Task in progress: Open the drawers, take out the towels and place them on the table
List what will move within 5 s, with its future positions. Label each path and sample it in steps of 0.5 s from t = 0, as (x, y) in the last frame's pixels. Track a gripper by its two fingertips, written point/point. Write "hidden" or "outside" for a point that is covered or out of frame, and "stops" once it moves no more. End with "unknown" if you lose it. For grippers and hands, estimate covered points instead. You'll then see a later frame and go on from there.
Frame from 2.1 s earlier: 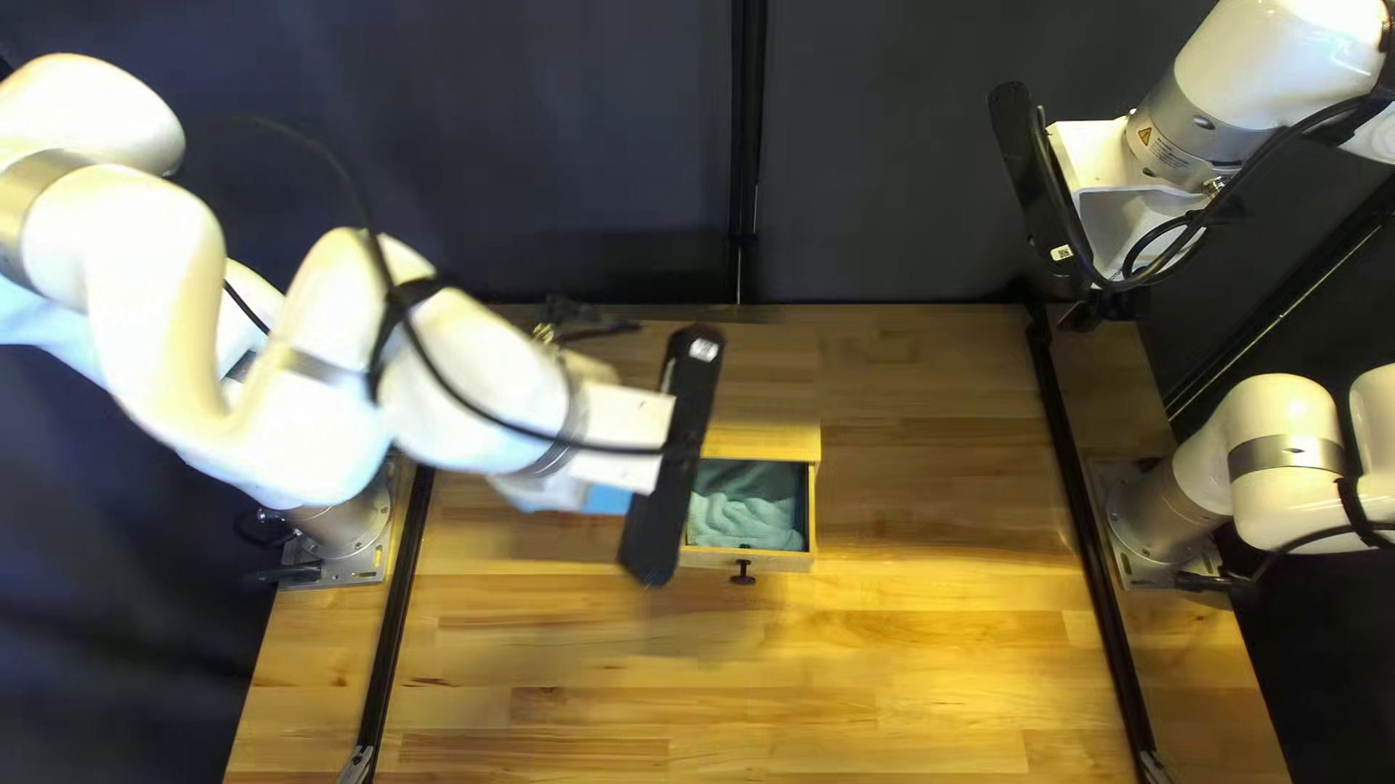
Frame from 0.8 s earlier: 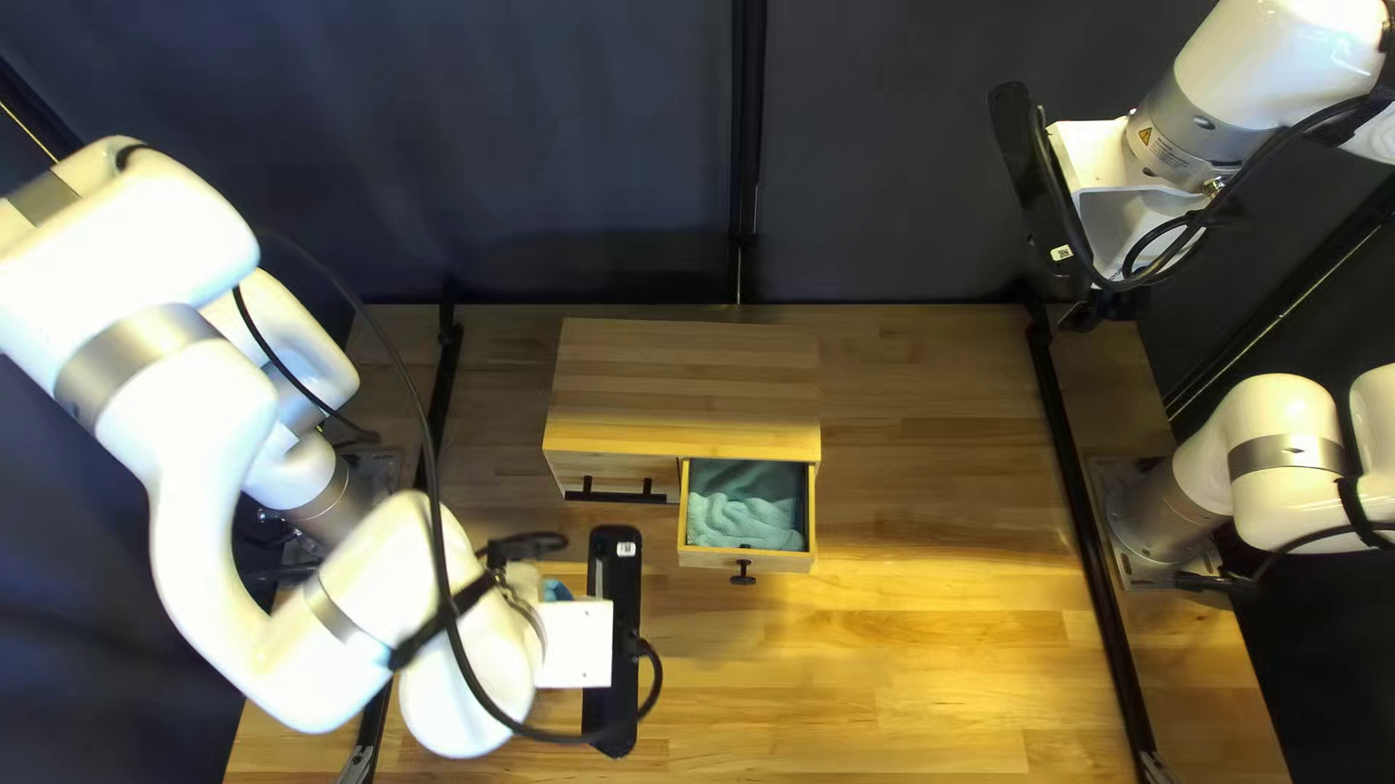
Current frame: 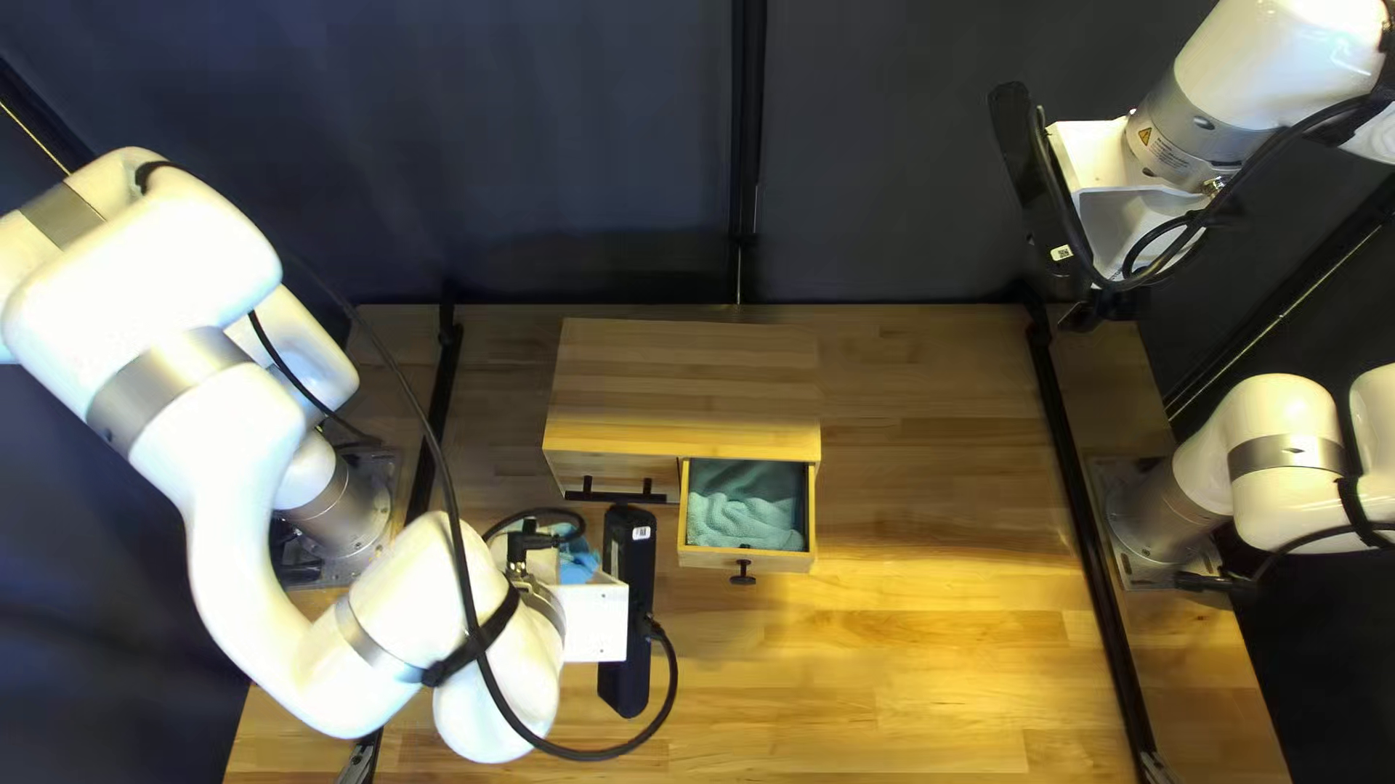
blue towel: (551, 597) (549, 624) (545, 647) (542, 669) (541, 684) stops
left gripper: (551, 614)/(551, 601) (551, 650)/(551, 637) (542, 680)/(542, 667) (533, 718)/(536, 682) (517, 766)/(531, 657) (512, 765)/(538, 626) (559, 744)/(591, 599) (582, 734)/(617, 586) (594, 719)/(626, 568) (664, 673)/(684, 532) (735, 632)/(729, 510)

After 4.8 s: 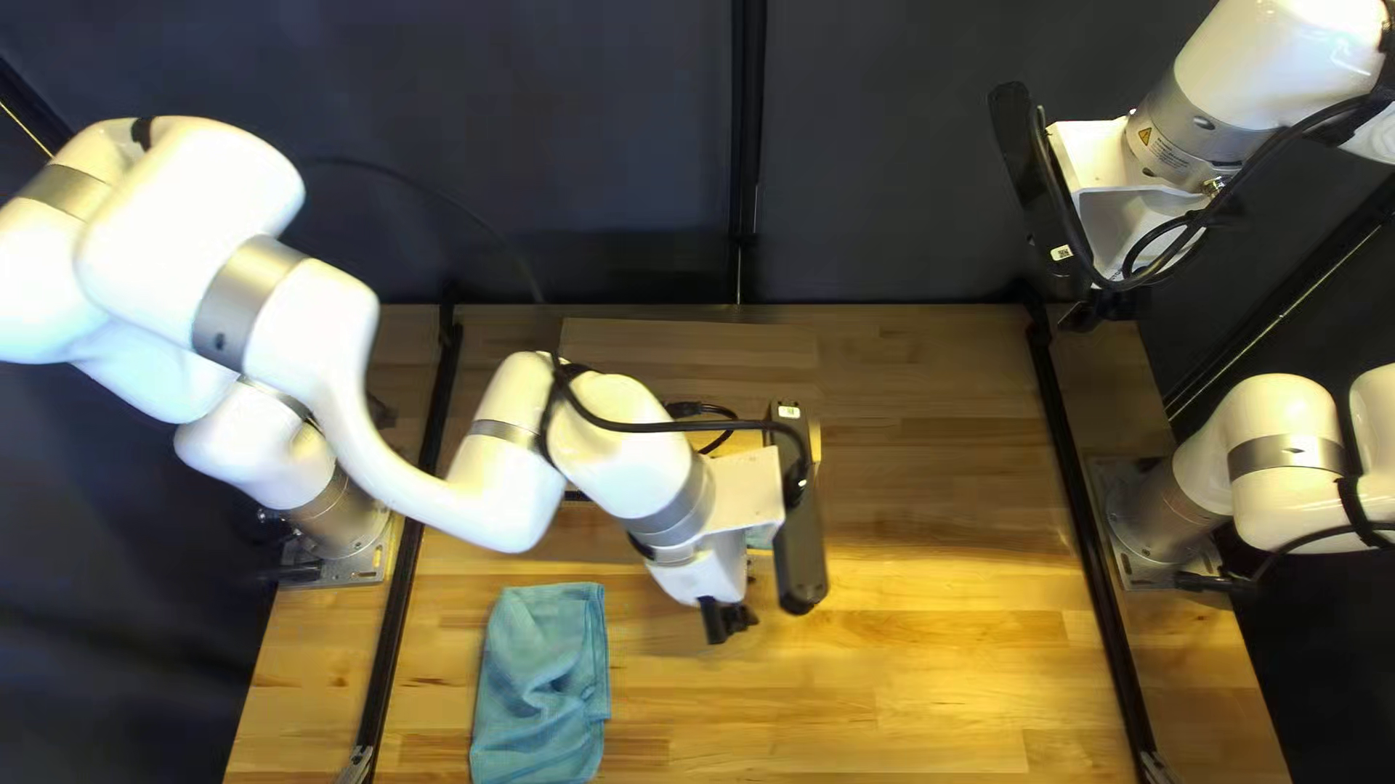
left gripper: (721, 638)/(732, 507) (762, 618)/(721, 516) (794, 598)/(711, 523) (798, 577)/(704, 525) (801, 556)/(697, 526) (804, 550)/(697, 530) (805, 547)/(699, 531) (800, 540)/(698, 525) (796, 534)/(700, 520) stops

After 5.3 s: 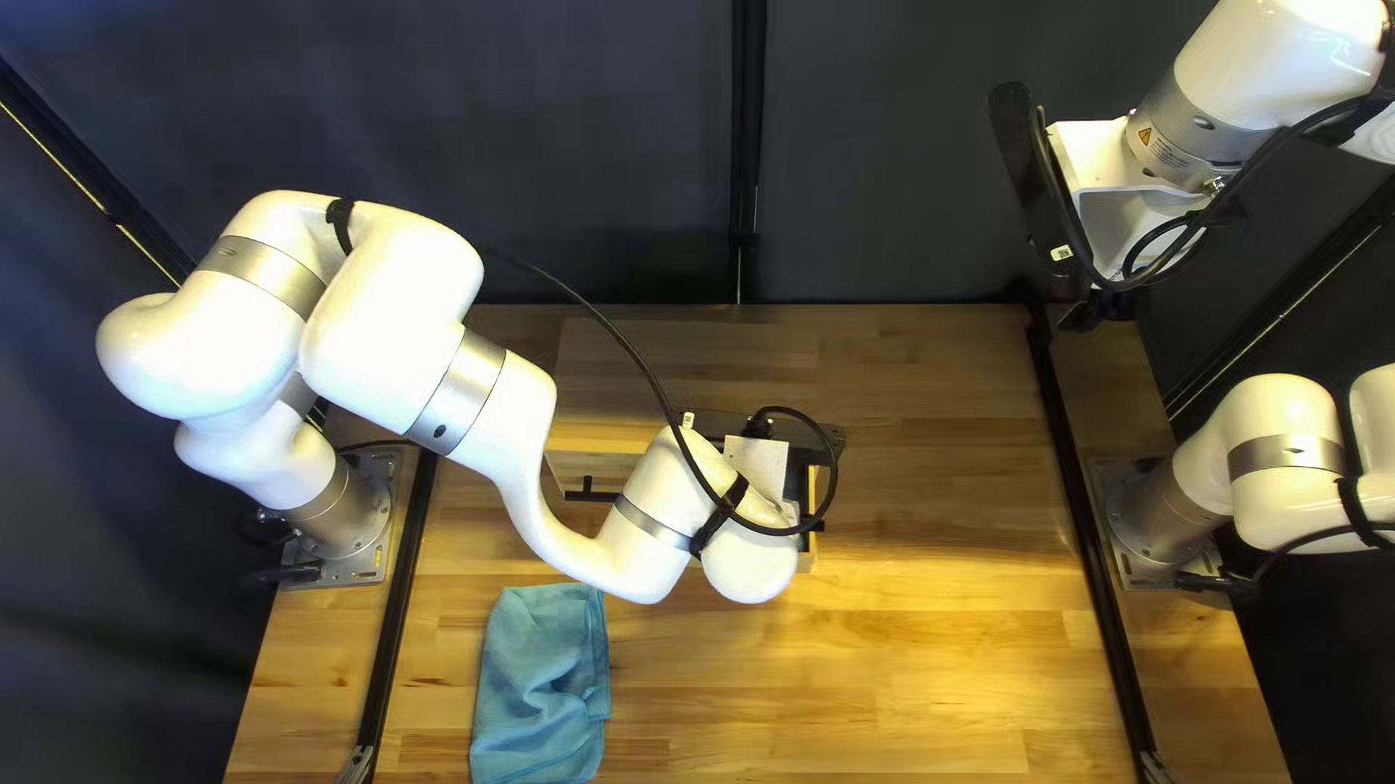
light blue towel: (745, 505) (745, 505) (745, 505) hidden hidden (745, 505) (745, 507) (733, 512) (681, 526) (599, 555) (528, 599)
left gripper: (787, 529)/(706, 520) (784, 529)/(706, 520) (779, 528)/(715, 520) (766, 525)/(731, 520) (756, 523)/(743, 520) (755, 521)/(742, 519) (752, 520)/(739, 518) (738, 529)/(724, 526) (689, 549)/(676, 547) (608, 586)/(594, 584) (534, 631)/(521, 631)

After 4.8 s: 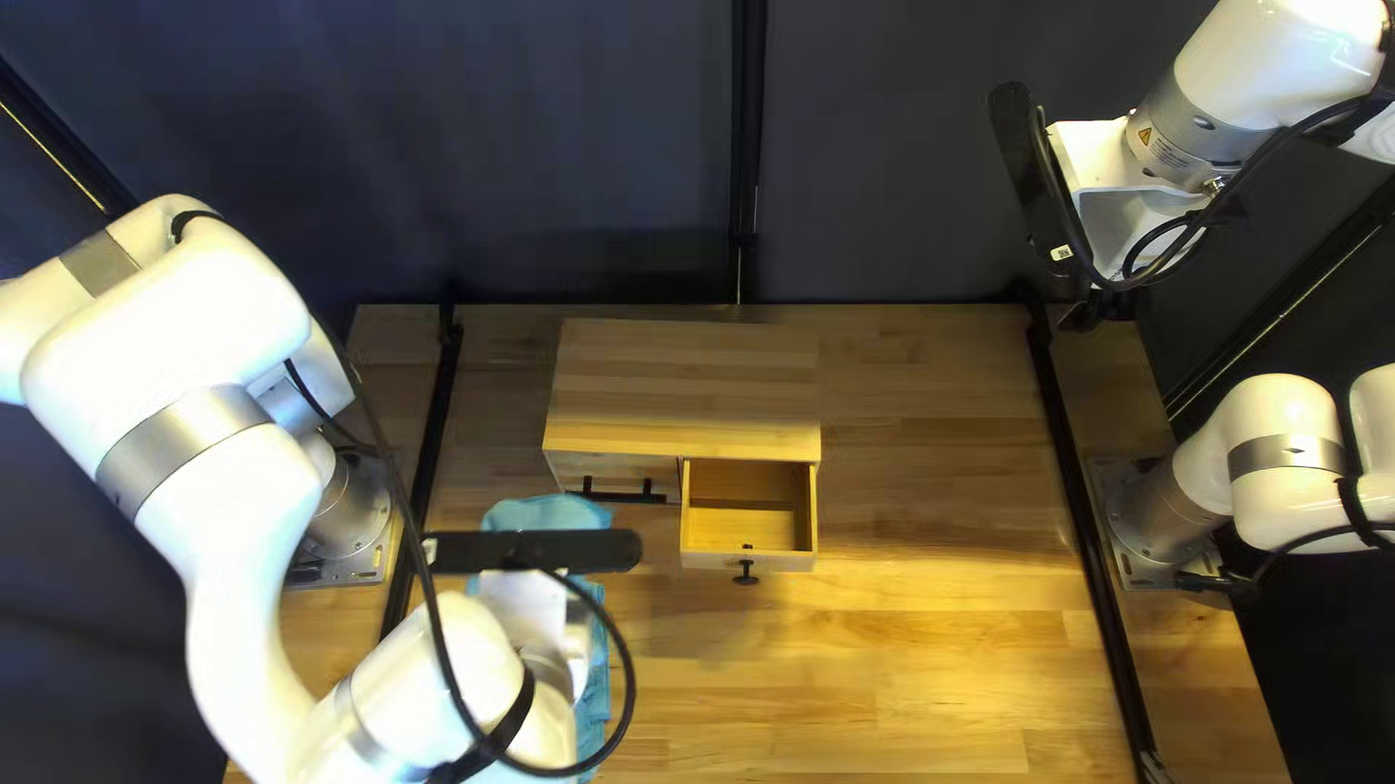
light blue towel: (541, 584) (521, 620) (522, 652) (526, 674) (532, 681) stops
left gripper: (545, 618)/(532, 618) (527, 646)/(514, 647) (527, 670)/(514, 672) (535, 688)/(522, 690) (555, 690)/(525, 693) (586, 694)/(496, 696) (595, 730)/(493, 692) (675, 751)/(572, 703) (763, 729)/(657, 690) (806, 677)/(699, 655) (808, 637)/(702, 623)

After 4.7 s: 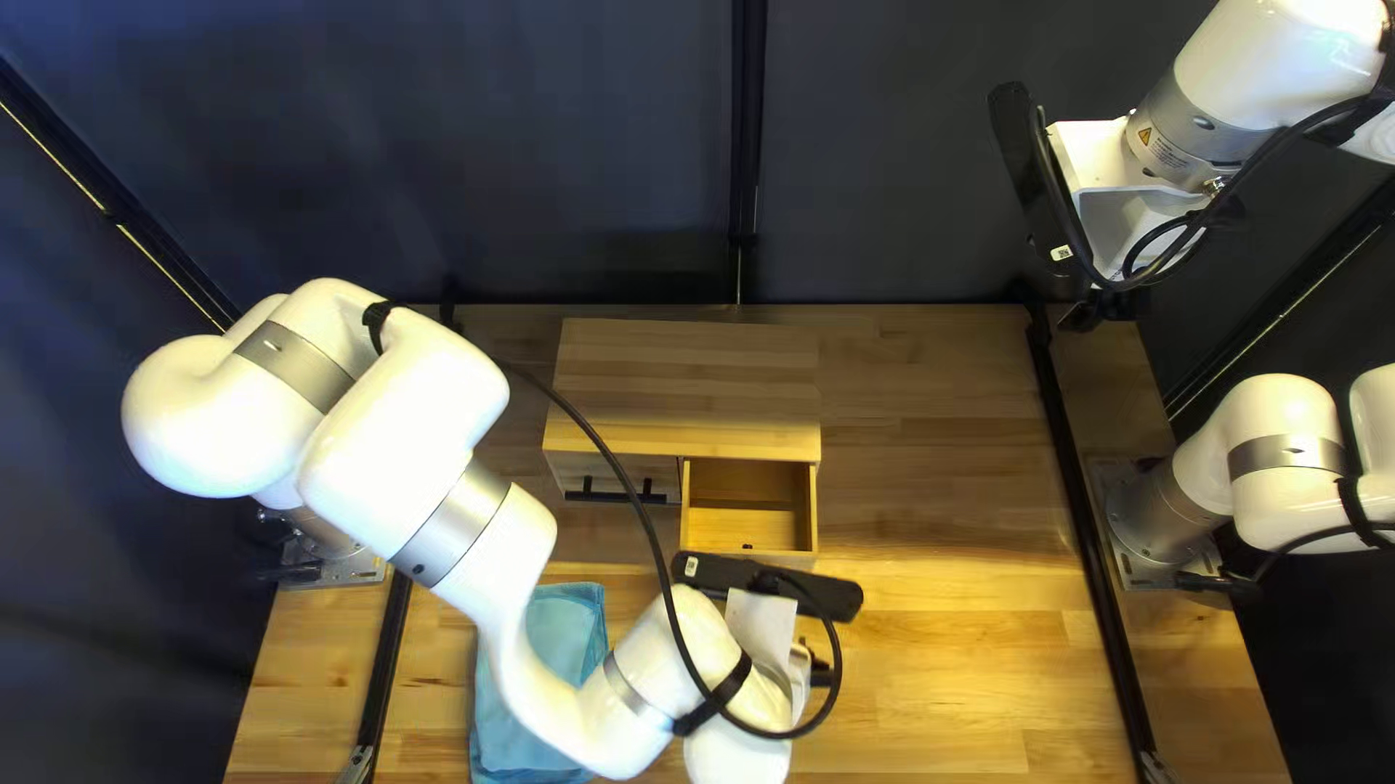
small wooden drawer with black knob: (748, 514) (748, 514) (748, 514) (748, 514) (748, 510) (748, 494) (748, 479) (748, 473) stops
left gripper: (813, 656)/(706, 640) (804, 623)/(699, 609) (796, 590)/(691, 577) (793, 582)/(689, 569) (800, 573)/(695, 560) (803, 556)/(698, 545) (804, 538)/(700, 527) (806, 530)/(702, 519) (806, 518)/(702, 507) (806, 513)/(701, 501) (794, 532)/(687, 515)

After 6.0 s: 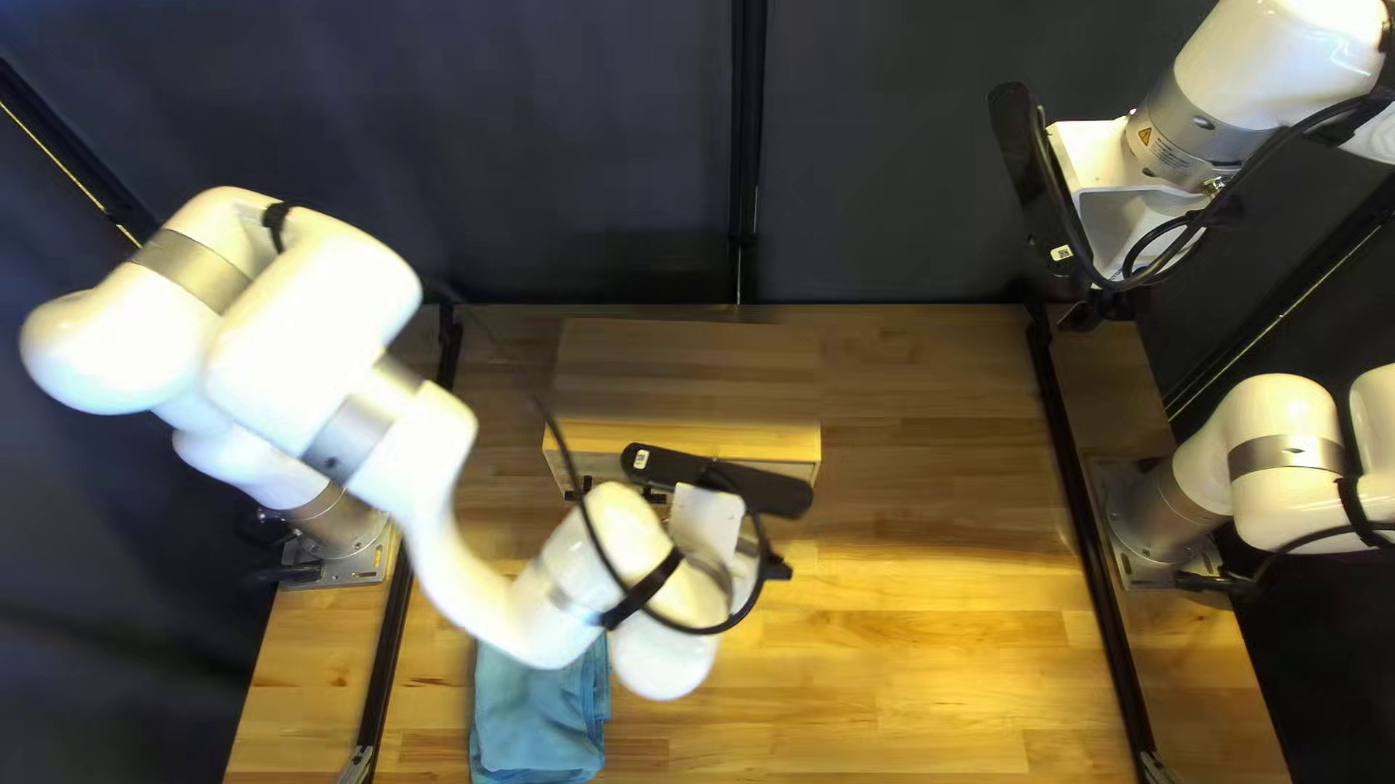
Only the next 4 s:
left gripper: (769, 571)/(658, 542) (689, 607)/(604, 533) (607, 606)/(570, 495) (573, 595)/(562, 470) (566, 582)/(556, 456) (524, 498)/(522, 371) (447, 387)/(455, 261) (379, 348)/(395, 221) (366, 344)/(384, 218)

